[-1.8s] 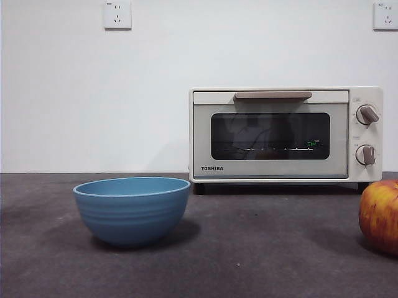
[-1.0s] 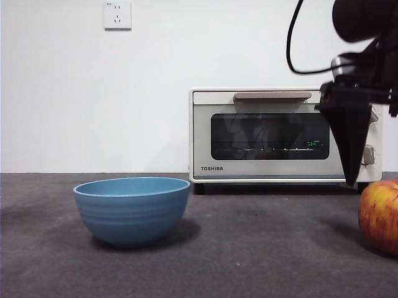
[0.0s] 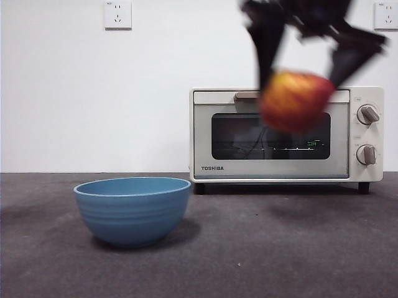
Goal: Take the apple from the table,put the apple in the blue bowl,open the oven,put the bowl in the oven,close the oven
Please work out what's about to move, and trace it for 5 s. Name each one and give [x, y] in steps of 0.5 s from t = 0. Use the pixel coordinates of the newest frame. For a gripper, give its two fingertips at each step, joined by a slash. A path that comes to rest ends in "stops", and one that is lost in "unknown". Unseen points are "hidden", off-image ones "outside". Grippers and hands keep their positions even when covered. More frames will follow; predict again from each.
red-yellow apple: [295, 101] [208, 148] [137, 187] [132, 182] [128, 144] [138, 174] [133, 200] [135, 201] stops
left gripper: outside outside outside outside [2, 72]/[2, 71] [2, 72]/[2, 71] [6, 74]/[6, 72] [124, 52]/[125, 50] [223, 51]/[225, 49] [254, 83]/[256, 82] [272, 102]/[275, 100]
right gripper: [262, 97]/[326, 94] [172, 148]/[238, 146] [99, 191]/[167, 189] [95, 182]/[163, 182] [92, 142]/[160, 145] [93, 164]/[167, 164] [106, 132]/[187, 143] [304, 72]/[353, 81] outside outside outside

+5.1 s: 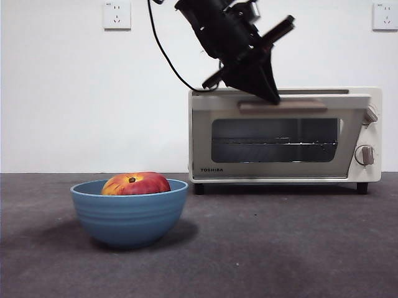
red-yellow apple: [136, 201] [136, 201] [136, 201] [136, 201] [136, 201] [136, 201] [136, 201] [136, 201] [143, 187] [185, 152] [250, 122]
blue bowl: [129, 212] [129, 212] [129, 212] [129, 212] [129, 212] [129, 212] [129, 212] [130, 212] [138, 199] [181, 163] [246, 131]
toaster oven door: [277, 137] [284, 148] [294, 183] stops
left gripper: [277, 104]/[280, 102] [301, 133]/[305, 130] [309, 160]/[313, 158] [305, 115]/[310, 114] outside outside outside outside outside outside outside
right gripper: outside outside outside outside outside [230, 79]/[245, 89] [176, 157]/[197, 163] [180, 190]/[191, 191] [187, 177]/[193, 176] [224, 143]/[229, 143] [282, 116]/[285, 117]

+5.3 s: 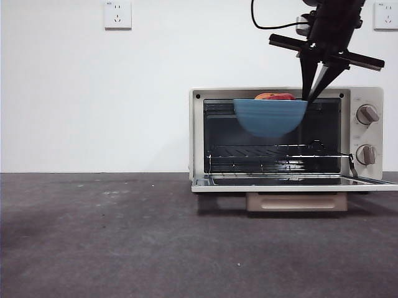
red-yellow apple: [275, 110] [296, 123] [293, 130] [295, 131] stops
blue bowl: [271, 118] [292, 129] [290, 137] [292, 137] stops
left gripper: outside outside outside outside outside outside outside [142, 86]/[146, 83] [176, 159]/[179, 157] [184, 192]/[187, 190] [188, 200]/[190, 198]
right gripper: [305, 104]/[308, 106] [325, 117]/[328, 119] [322, 125]/[325, 127] [320, 123]/[331, 128] [318, 116]/[338, 125] [323, 80]/[343, 85] [345, 13]/[364, 19] outside outside outside outside

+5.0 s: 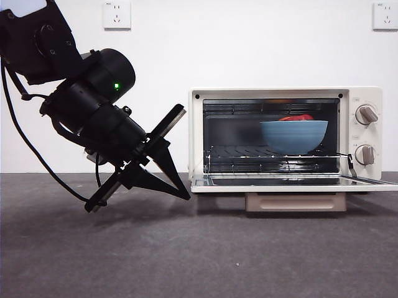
blue bowl: [294, 137] [294, 137] [294, 137] [294, 135] [285, 128] [283, 129] stops
toaster oven door: [294, 184] [294, 184] [294, 183] [293, 175] [279, 138] [273, 134] stops
left gripper: [188, 200]/[190, 198] [192, 200]/[193, 198] [195, 201]/[198, 199] [202, 190]/[205, 188] [224, 127]/[227, 125] [209, 102]/[211, 101] [191, 94]/[194, 93] [157, 39]/[159, 37] outside outside outside

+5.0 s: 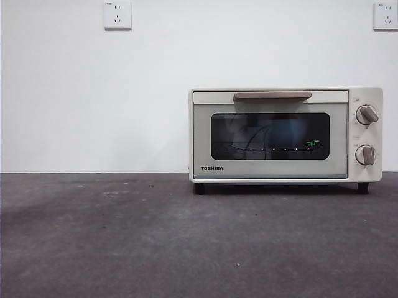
right gripper: outside [373, 39]/[376, 40] [351, 24]/[354, 25] [345, 18]/[348, 19] [345, 18]/[348, 19] [352, 16]/[354, 18] [370, 12]/[372, 14] outside outside outside outside

